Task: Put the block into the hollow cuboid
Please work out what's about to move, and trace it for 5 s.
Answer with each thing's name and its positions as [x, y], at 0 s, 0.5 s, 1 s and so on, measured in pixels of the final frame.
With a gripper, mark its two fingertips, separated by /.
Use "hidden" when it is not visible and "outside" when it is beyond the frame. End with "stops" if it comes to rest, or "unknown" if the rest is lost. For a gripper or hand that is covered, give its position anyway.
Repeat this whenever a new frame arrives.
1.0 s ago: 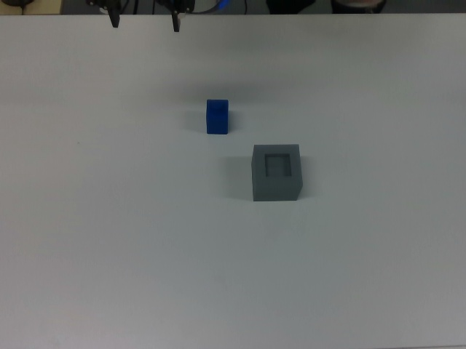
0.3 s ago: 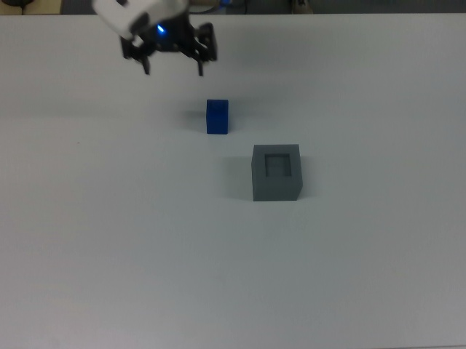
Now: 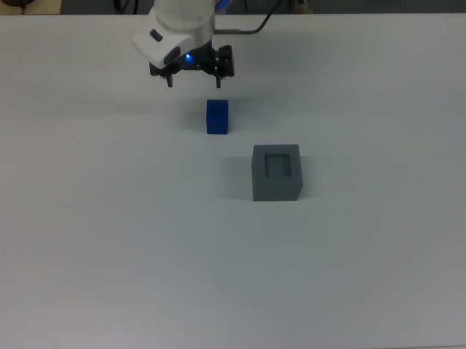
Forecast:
blue block: [217, 116] [217, 116] [217, 116] [216, 116] [214, 116] [226, 123] [269, 146] [271, 152] [278, 155] [286, 157] [284, 159]
gripper: [174, 84]/[218, 85] [196, 99]/[237, 103] [202, 107]/[236, 110] [206, 114]/[231, 116] [202, 107]/[225, 109] [212, 117]/[238, 119] [259, 141]/[285, 141] [261, 146]/[286, 148] [267, 147]/[292, 150] [276, 151]/[301, 153] [274, 153]/[299, 154]

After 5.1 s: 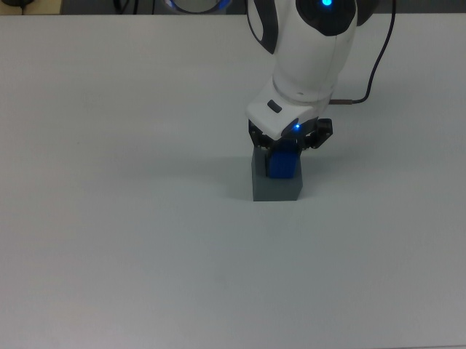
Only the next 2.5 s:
gripper: [272, 154]/[297, 154] [267, 150]/[291, 151] [254, 149]/[296, 150] [165, 78]/[218, 86] [121, 18]/[176, 27] outside/[158, 8]

